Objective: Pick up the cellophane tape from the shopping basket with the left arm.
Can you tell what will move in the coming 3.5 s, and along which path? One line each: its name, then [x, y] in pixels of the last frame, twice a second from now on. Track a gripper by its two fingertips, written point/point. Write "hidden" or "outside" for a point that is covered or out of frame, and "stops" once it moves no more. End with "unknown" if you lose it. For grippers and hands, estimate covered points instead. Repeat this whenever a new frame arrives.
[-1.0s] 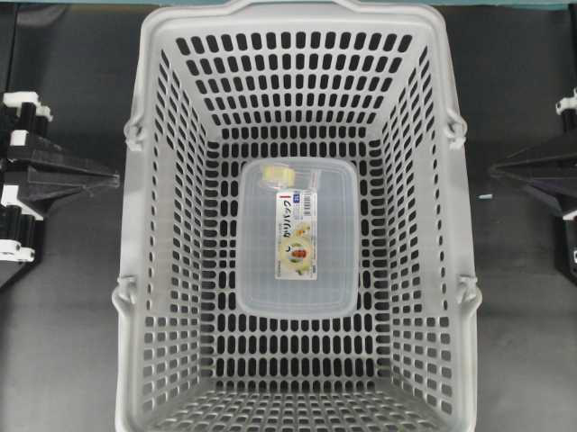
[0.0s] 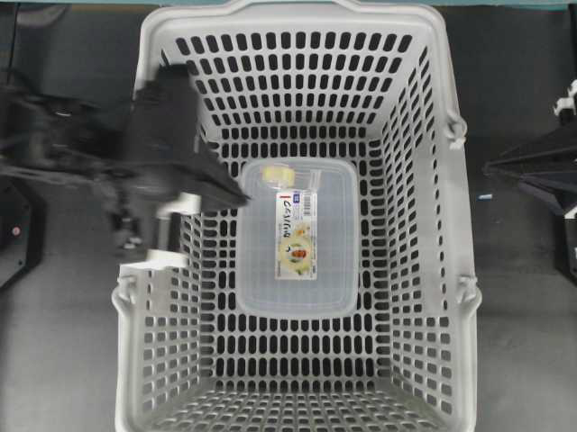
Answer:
robot's left gripper: [249, 197]/[249, 203] [289, 188]/[282, 258] [309, 213]/[302, 277] [305, 223]/[298, 283] [299, 237]/[294, 274] [302, 217]/[298, 259] [300, 209]/[295, 257] [302, 207]/[296, 254]
robot's right gripper: [510, 166]/[509, 150] [510, 202]/[504, 129] [515, 200]/[509, 126] [516, 201]/[510, 126] [516, 202]/[510, 127] [517, 204]/[510, 129] [519, 208]/[511, 133] [521, 208]/[513, 133]

